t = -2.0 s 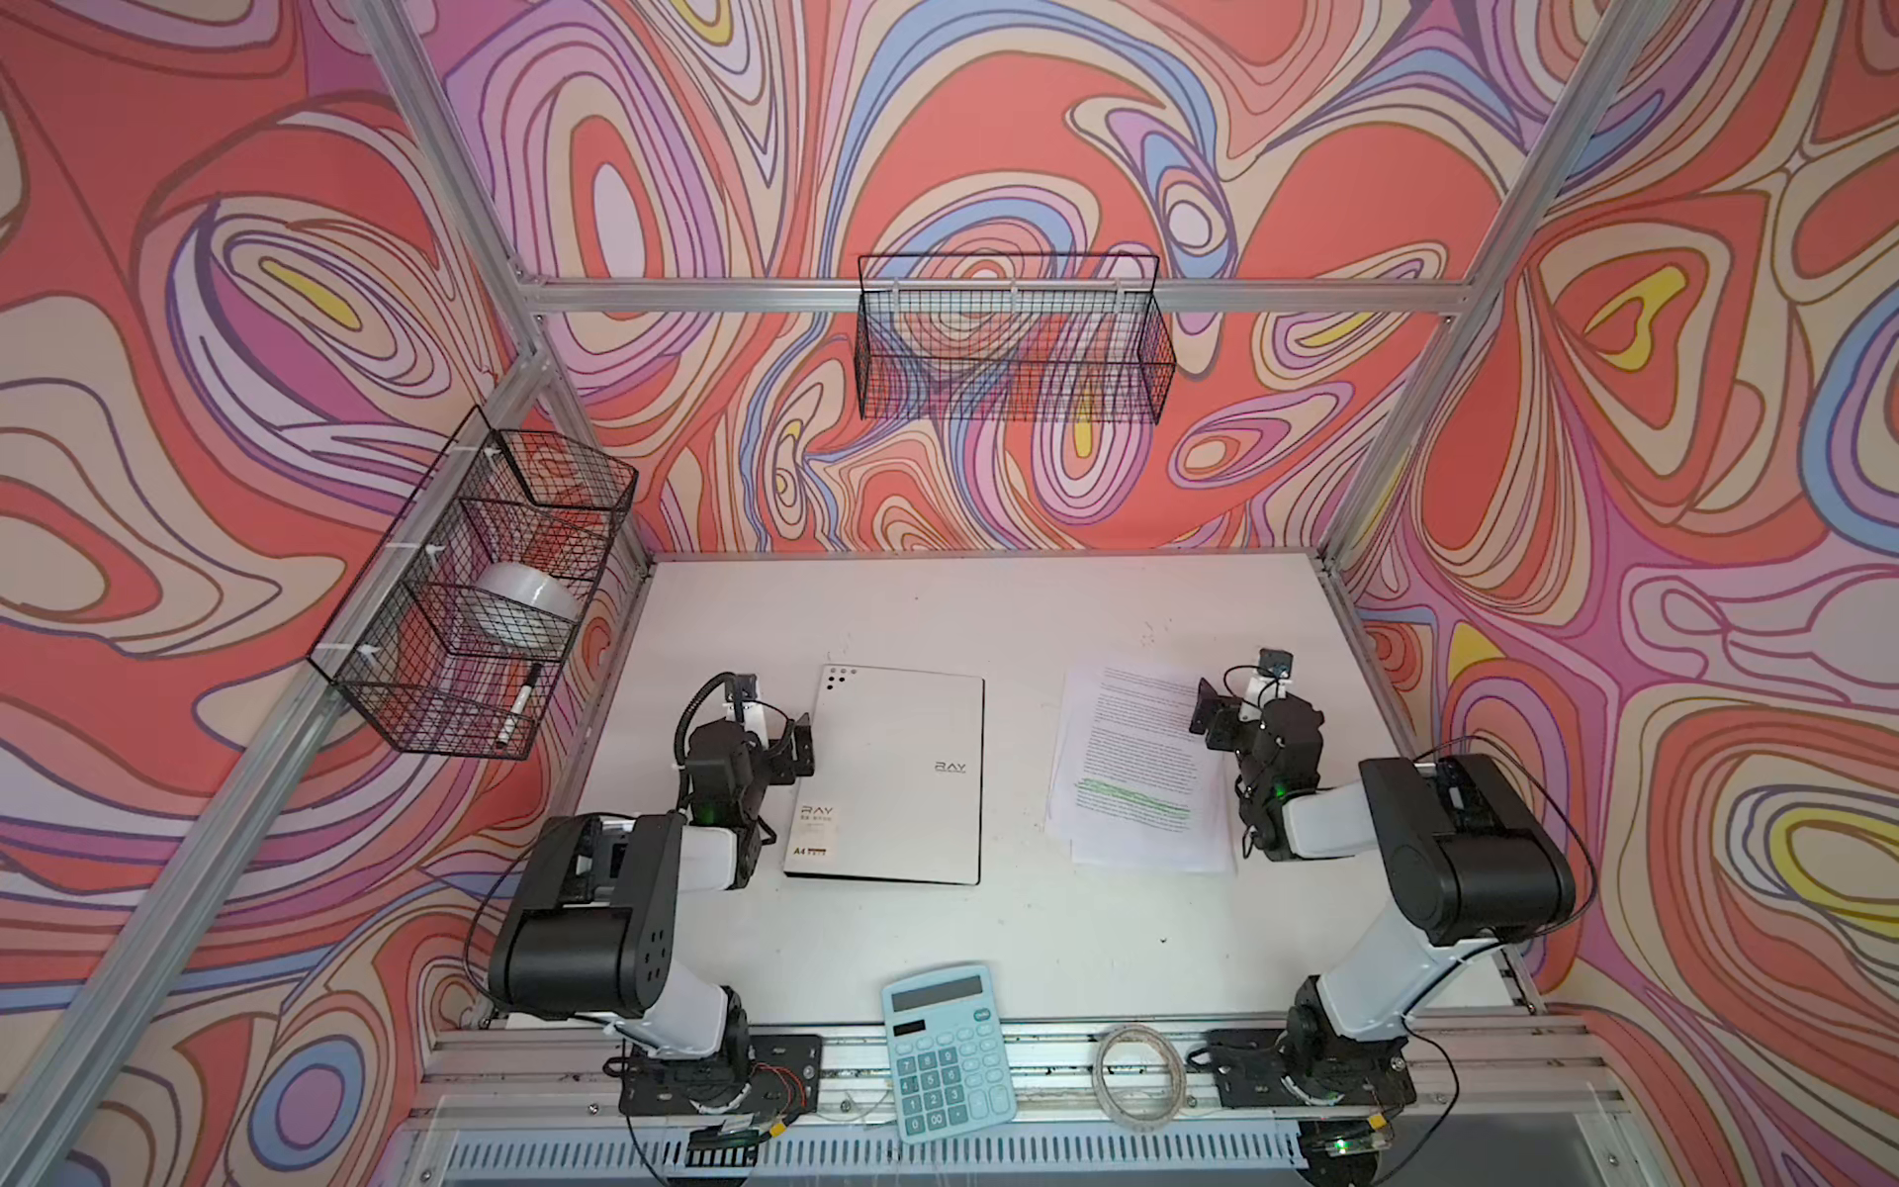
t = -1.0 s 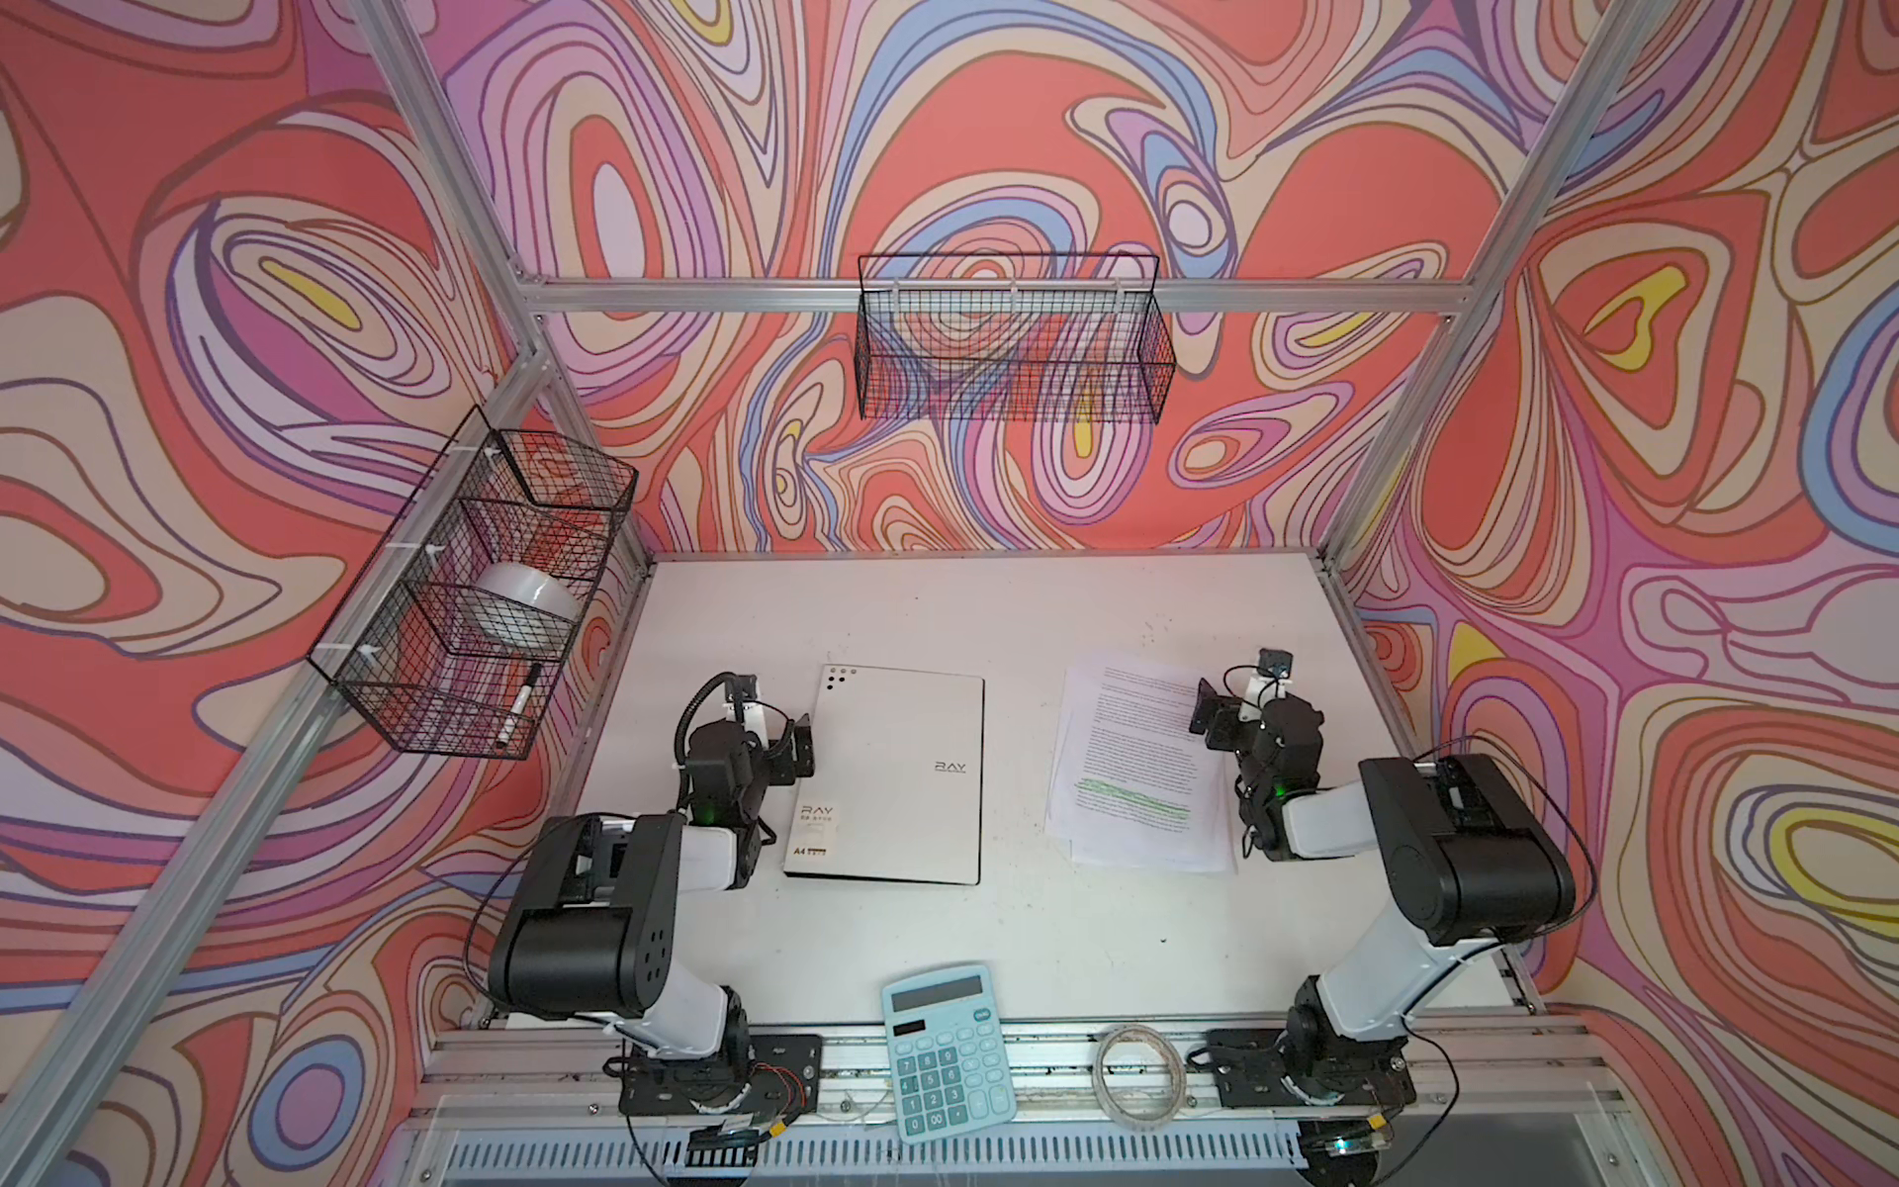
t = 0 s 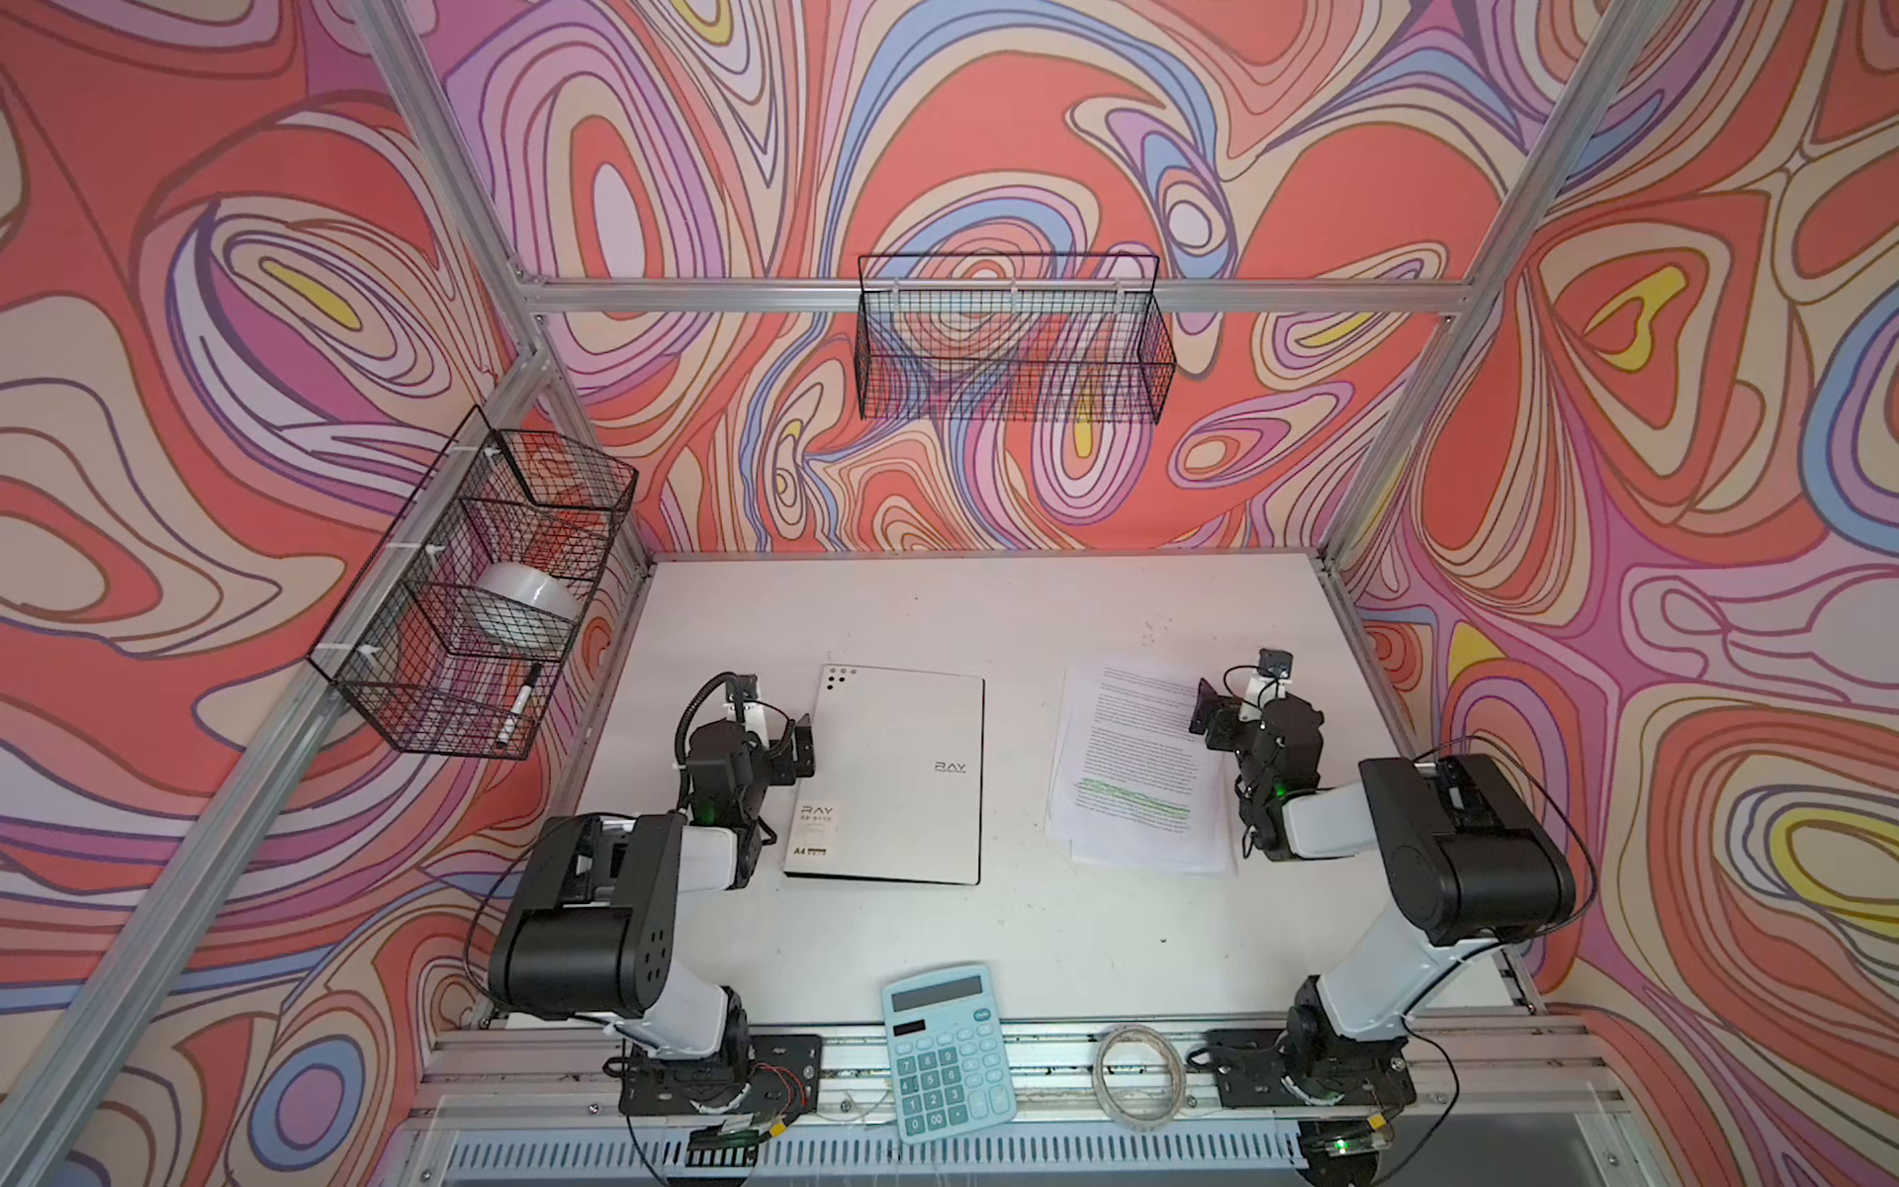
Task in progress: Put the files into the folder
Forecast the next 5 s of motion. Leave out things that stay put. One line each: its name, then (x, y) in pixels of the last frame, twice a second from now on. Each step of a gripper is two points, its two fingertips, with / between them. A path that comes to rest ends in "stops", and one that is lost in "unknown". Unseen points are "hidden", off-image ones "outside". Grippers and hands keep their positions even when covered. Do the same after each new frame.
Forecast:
robot's left gripper: (735, 719)/(805, 720) (735, 719)/(805, 720) (735, 719)/(805, 720) (735, 719)/(805, 720) (735, 719)/(805, 720) (735, 719)/(805, 720) (735, 719)/(805, 720) (737, 720)/(807, 721) (737, 662)/(810, 670) (807, 704)/(866, 753) (858, 813)/(867, 895)
robot's right gripper: (1202, 683)/(1270, 690) (1202, 683)/(1270, 690) (1202, 683)/(1270, 690) (1202, 683)/(1270, 690) (1202, 683)/(1270, 690) (1202, 683)/(1270, 690) (1202, 683)/(1270, 690) (1200, 684)/(1268, 691) (1214, 626)/(1283, 644) (1171, 658)/(1225, 684) (1150, 710)/(1197, 739)

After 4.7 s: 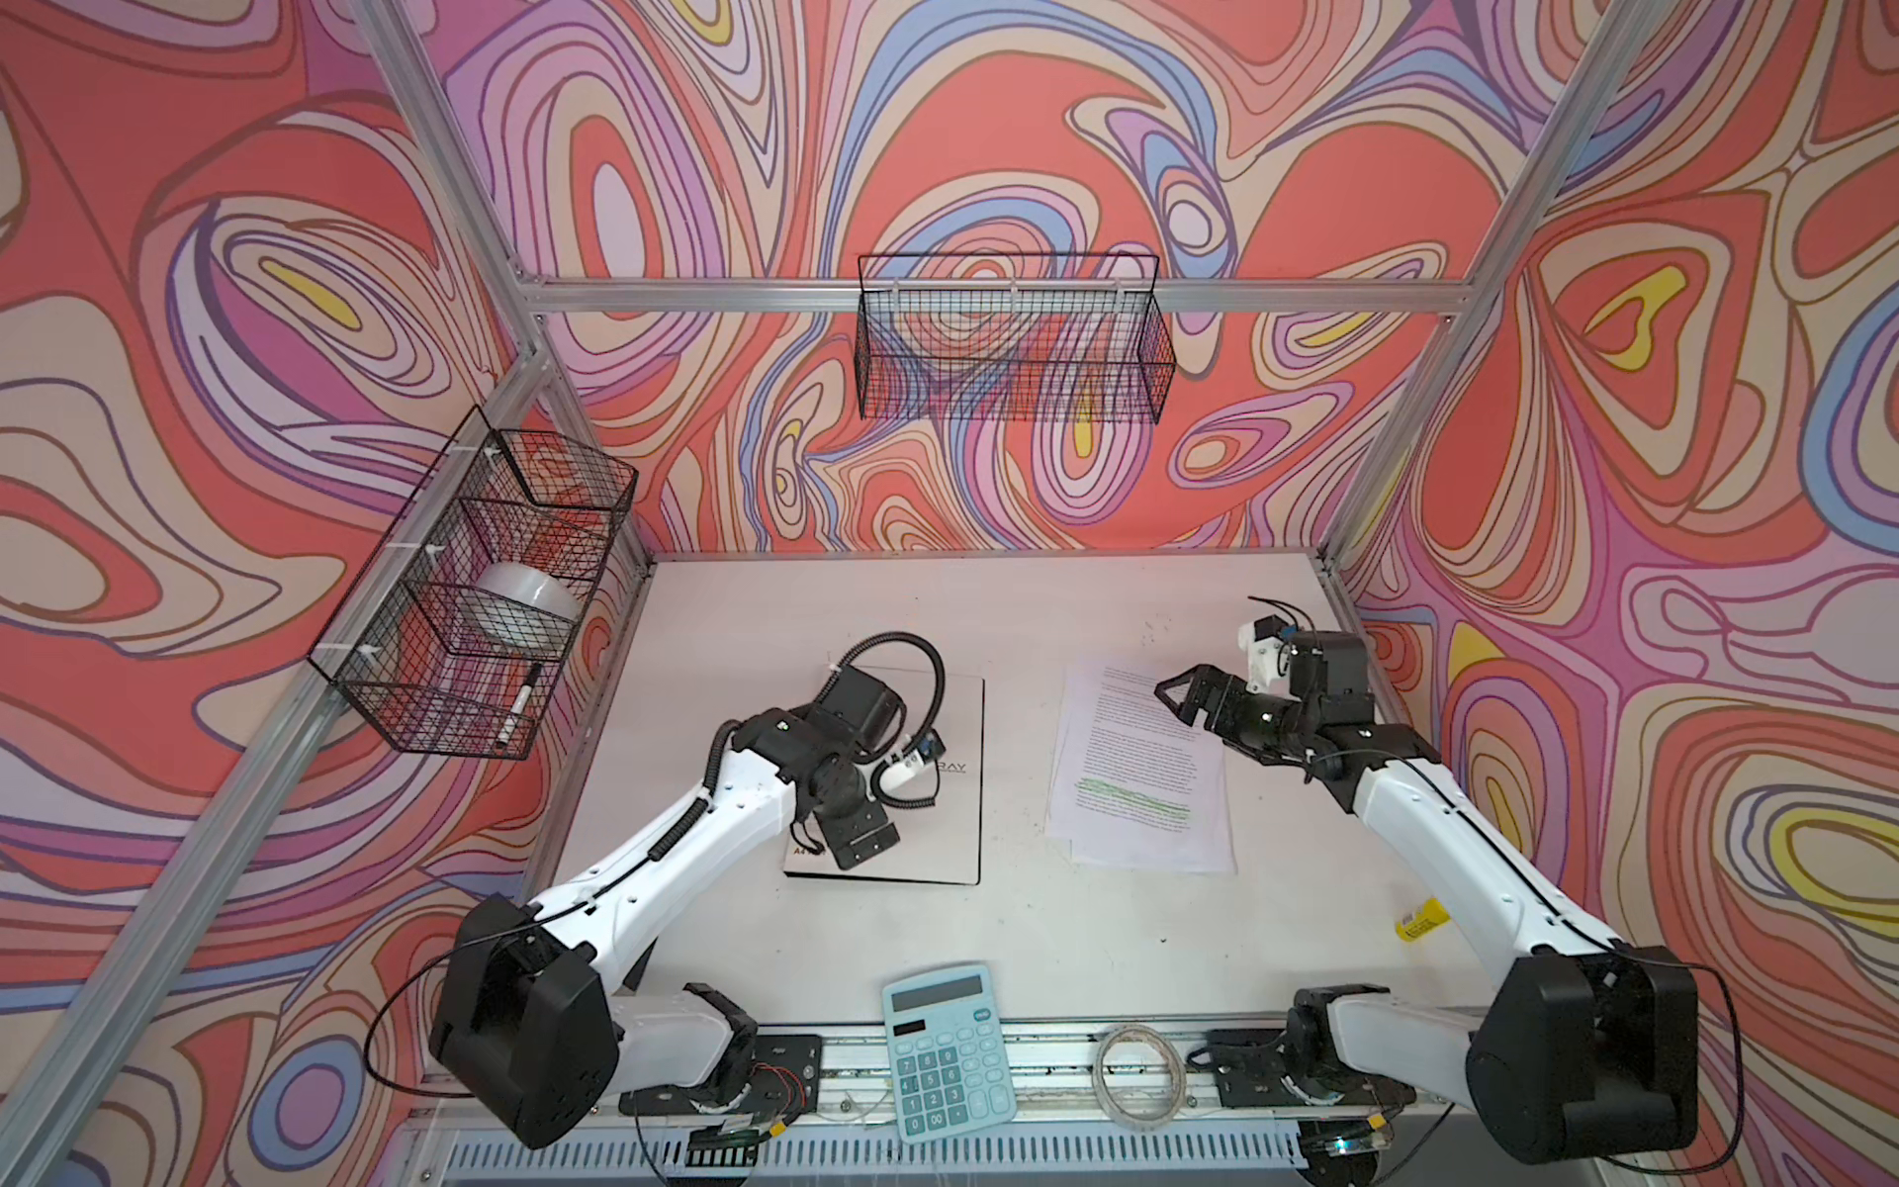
white folder with black interior: (890, 772) (890, 772) (890, 772) (892, 766) (894, 759) (895, 751) (896, 742) stops
robot's left gripper: (838, 769)/(871, 842) (859, 813)/(865, 895) (864, 799)/(871, 877) (859, 797)/(867, 872) (852, 783)/(865, 854) (851, 769)/(868, 836) (855, 758)/(873, 825) (855, 755)/(873, 820) (858, 750)/(877, 816) (854, 767)/(874, 839) (824, 743)/(863, 813)
robot's right gripper: (1157, 689)/(1207, 717) (1145, 715)/(1190, 746) (1140, 718)/(1182, 750) (1133, 722)/(1174, 753) (1091, 744)/(1130, 765) (1039, 767)/(1077, 782) (990, 789)/(1027, 804) (961, 783)/(994, 800) (941, 760)/(967, 781) (935, 744)/(958, 769) (930, 733)/(953, 759)

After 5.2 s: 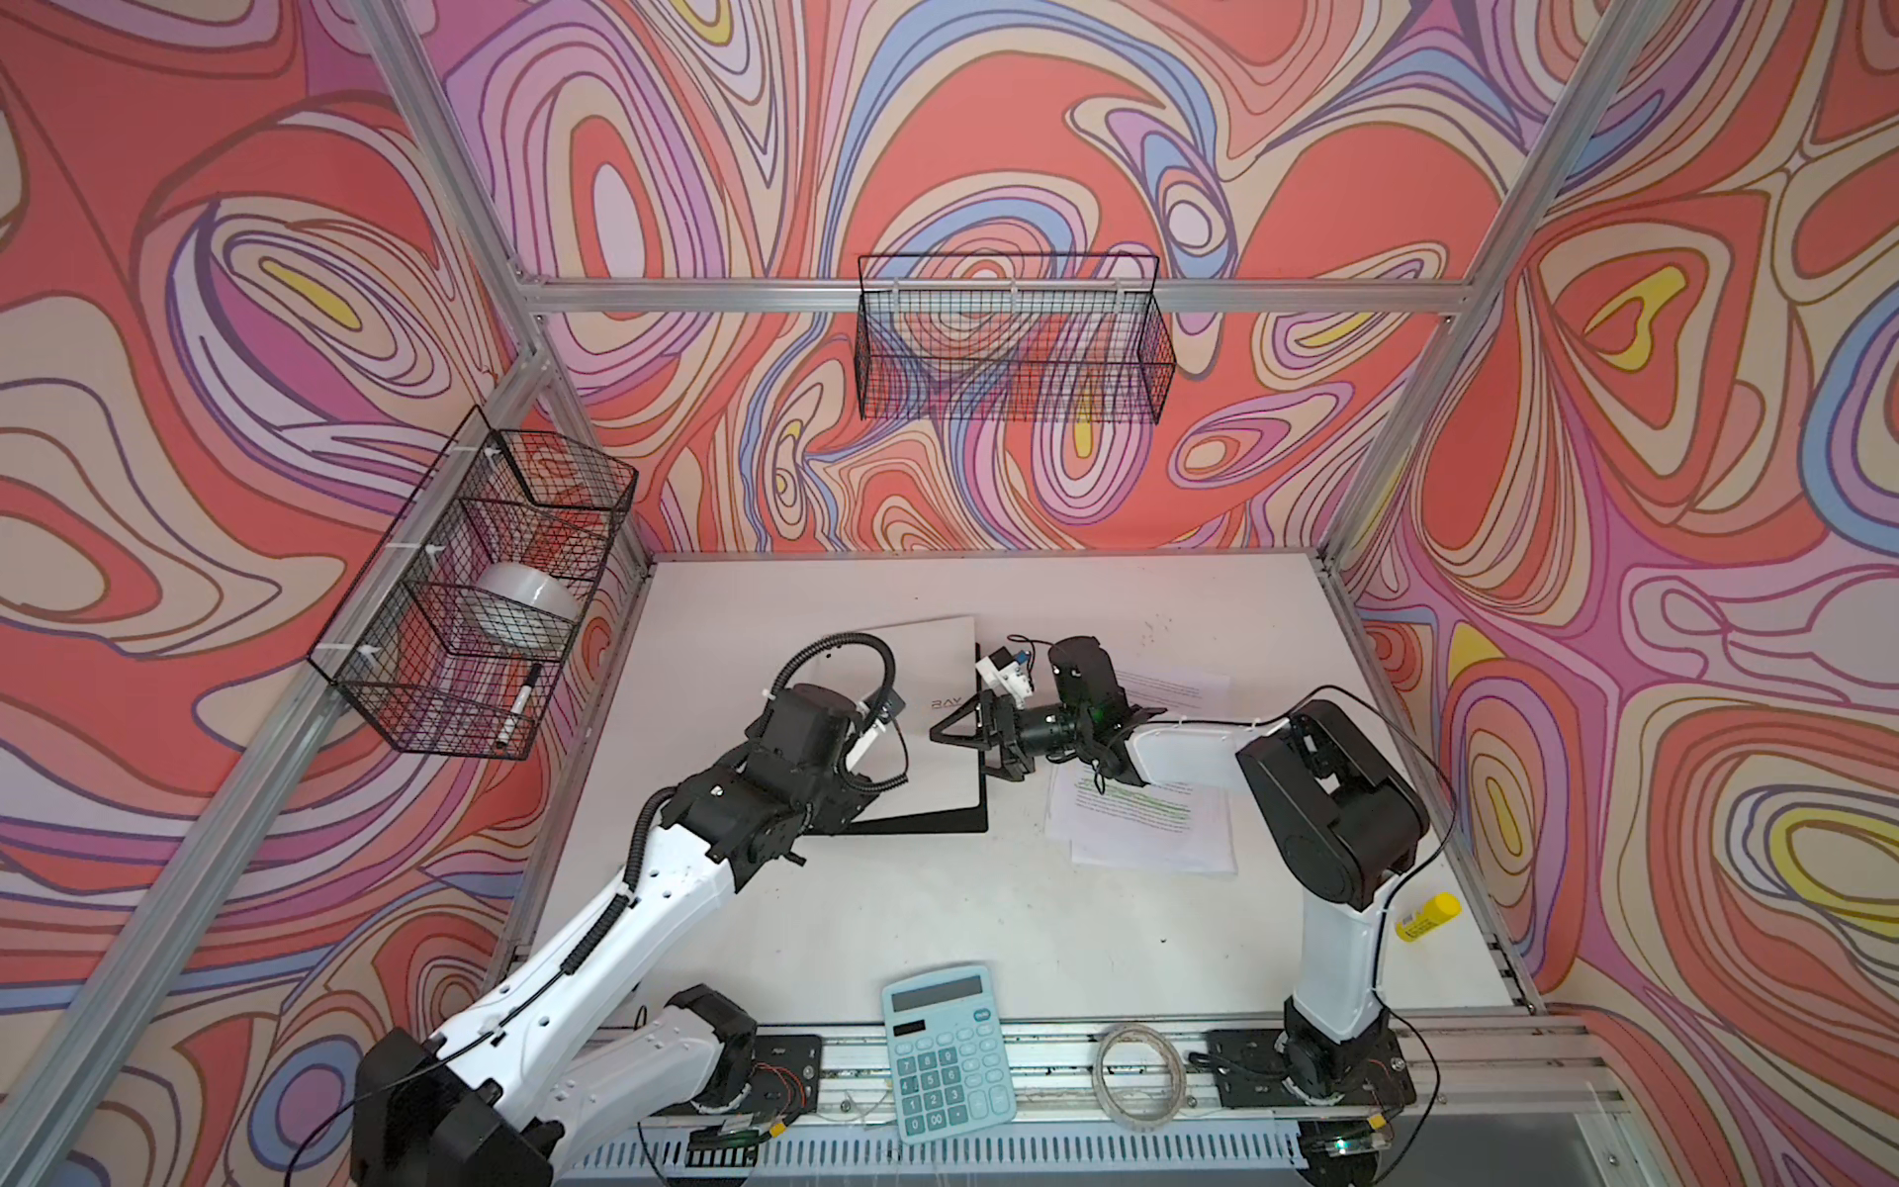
robot's left gripper: (798, 712)/(853, 775) (797, 596)/(875, 627) (851, 630)/(922, 635) (844, 631)/(914, 634) (828, 627)/(888, 633) (835, 633)/(848, 635) (808, 642)/(810, 642) (778, 665)/(780, 664) (790, 669)/(792, 668) stops
robot's right gripper: (930, 734)/(954, 760) (926, 722)/(949, 747) (891, 698)/(909, 719) (867, 669)/(874, 694) (853, 665)/(854, 690) (848, 664)/(847, 689) (858, 700)/(881, 717) (902, 736)/(936, 738) (923, 764)/(957, 760) (897, 774)/(921, 770) (870, 786)/(887, 783)

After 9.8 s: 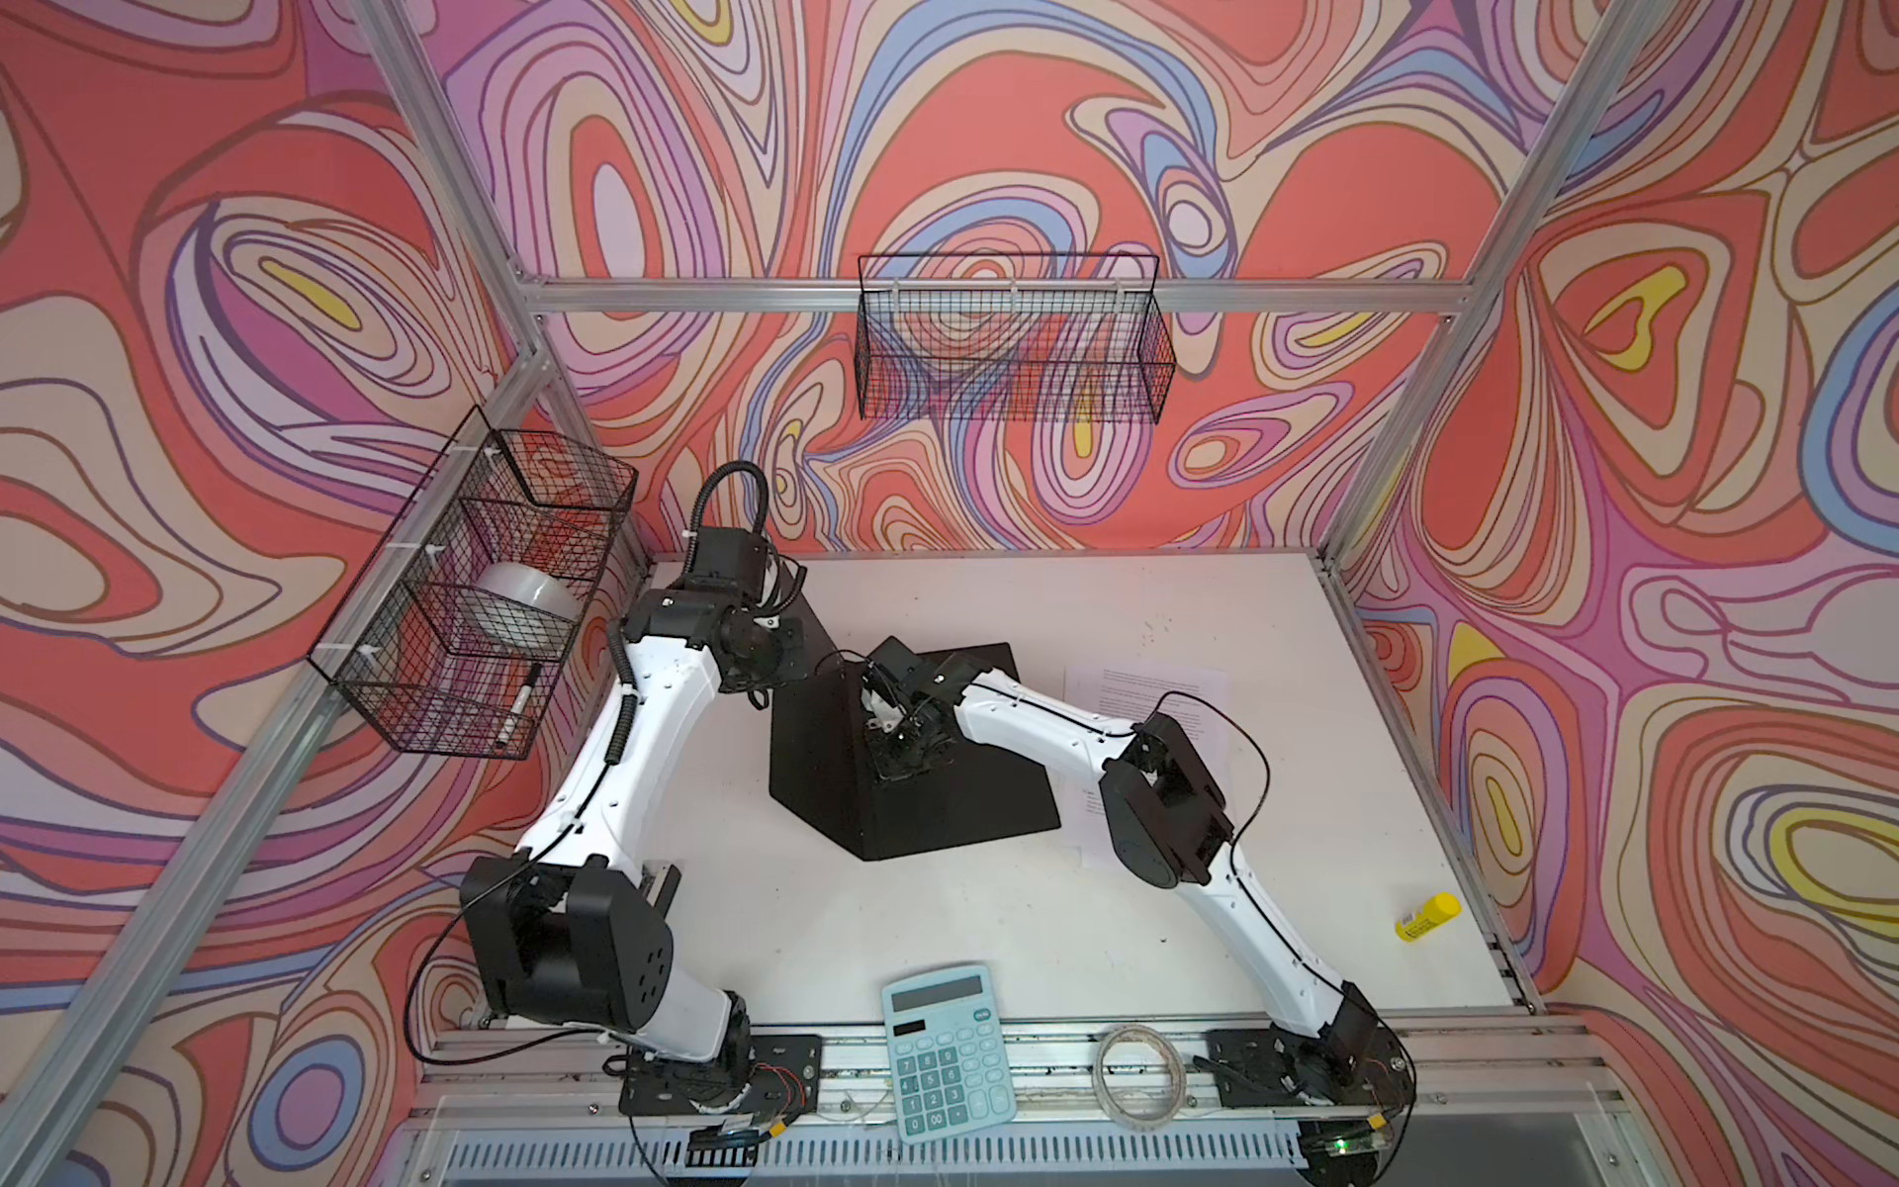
white folder with black interior: (902, 742) (902, 742) (902, 742) (902, 742) (897, 747) (894, 748) (879, 750) (849, 760) stops
robot's left gripper: (785, 666)/(787, 666) (785, 666)/(787, 666) (785, 666)/(787, 666) (784, 668)/(787, 668) (784, 668)/(786, 668) (782, 668)/(784, 668) (747, 644)/(786, 644) (710, 623)/(793, 629) (725, 605)/(810, 631) (823, 656)/(894, 689) (940, 667)/(1000, 700)
robot's right gripper: (886, 777)/(887, 777) (885, 773)/(886, 772) (880, 762)/(882, 762) (880, 747)/(881, 747) (882, 740)/(883, 740) (882, 740)/(895, 738) (917, 740)/(937, 738) (942, 716)/(971, 713) (1032, 706)/(1068, 705) (1155, 720)/(1197, 729) (1225, 735)/(1263, 755)

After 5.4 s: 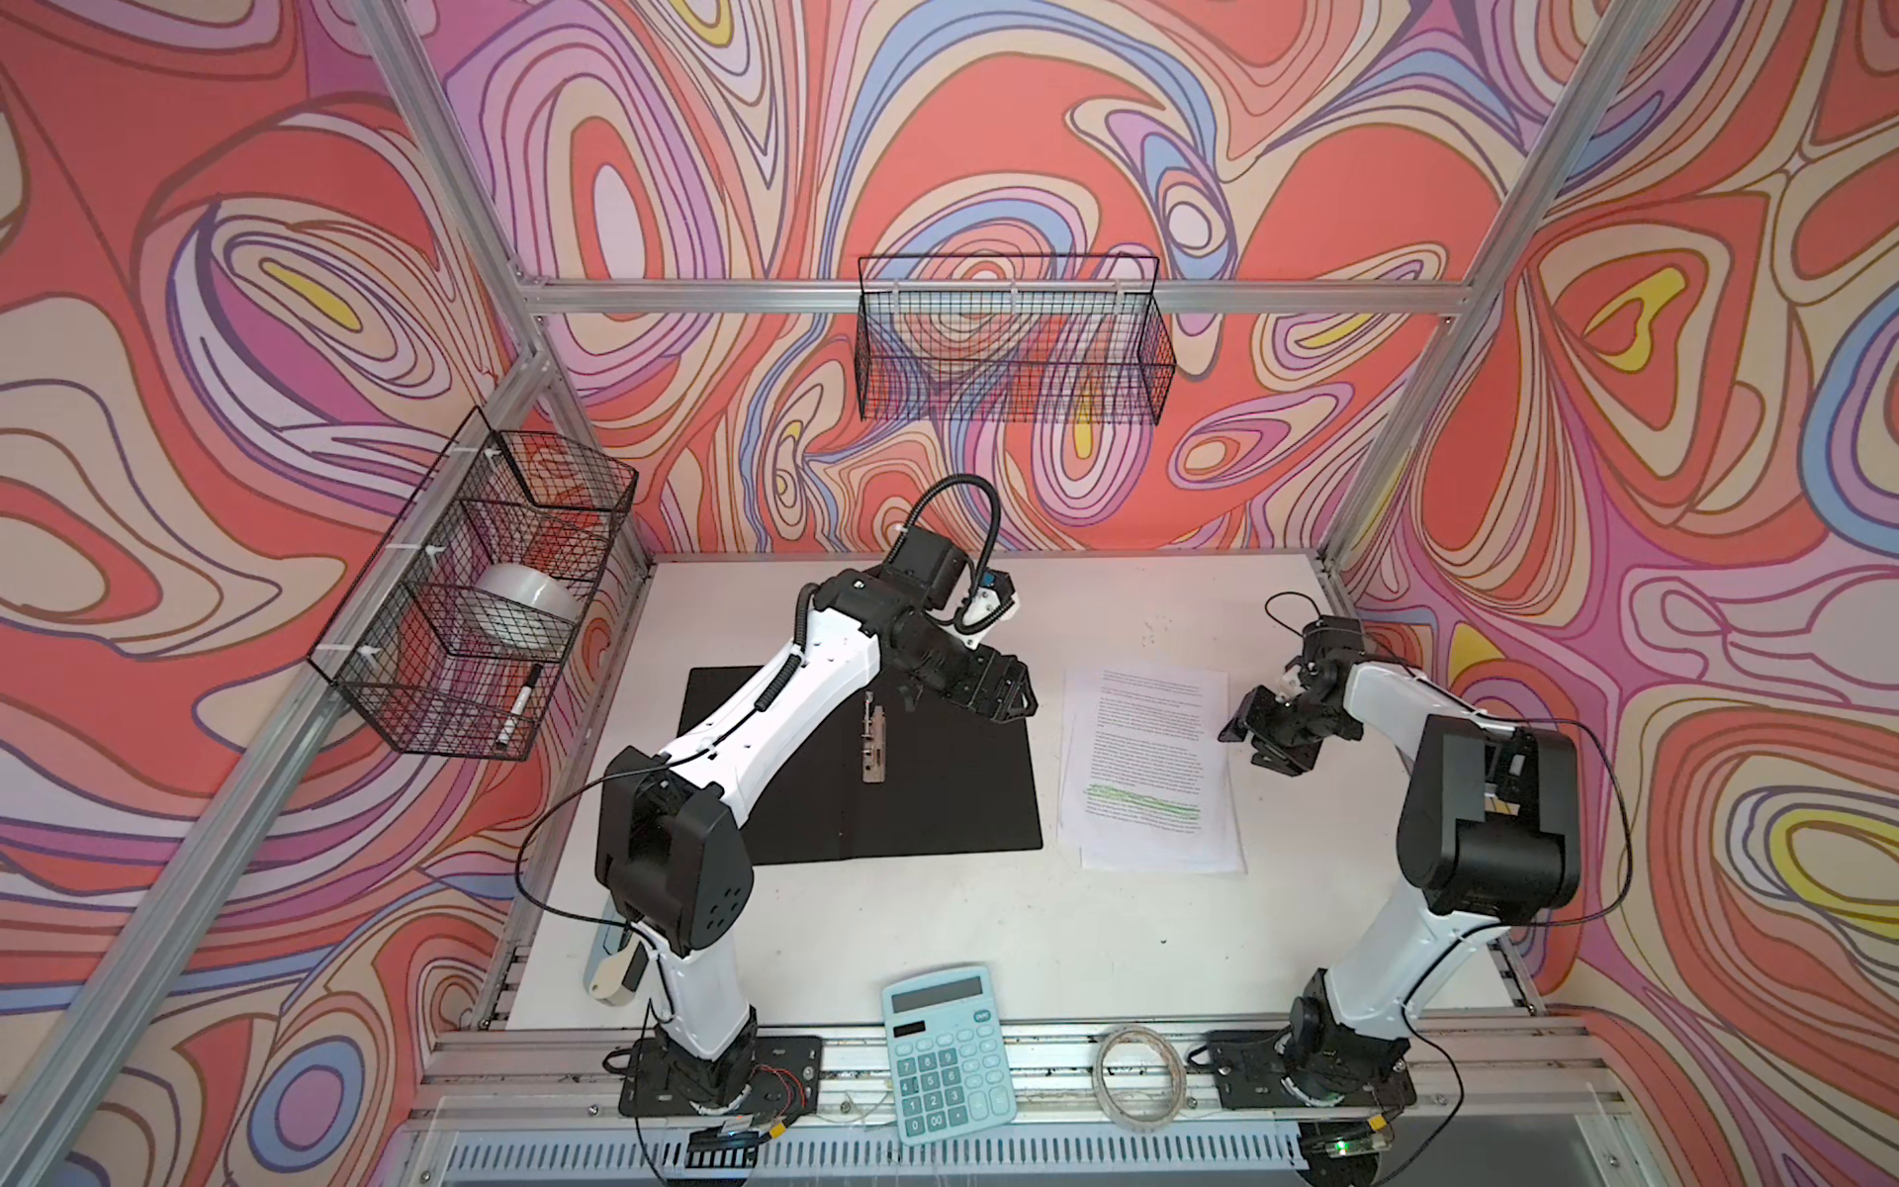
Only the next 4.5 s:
printed sheet with green highlighting: (1148, 763) (1147, 761) (1143, 759) (1138, 755) (1132, 757) (1122, 760) (1108, 760) (1094, 760) (1043, 747) (1007, 735)
robot's left gripper: (972, 685)/(1032, 709) (971, 695)/(1031, 718) (966, 703)/(1025, 727) (964, 701)/(1024, 726) (964, 701)/(1024, 726) (964, 701)/(1025, 725) (964, 701)/(1025, 724) (962, 697)/(1023, 720) (932, 663)/(997, 689) (863, 628)/(933, 642)
robot's right gripper: (1221, 736)/(1252, 759) (1209, 726)/(1232, 748) (1206, 726)/(1218, 741) (1204, 724)/(1210, 732) (1199, 717)/(1205, 727) (1197, 726)/(1203, 736) (1196, 734)/(1197, 737) (1177, 732)/(1177, 733) (1115, 711)/(1115, 712) (1072, 696)/(1072, 696)

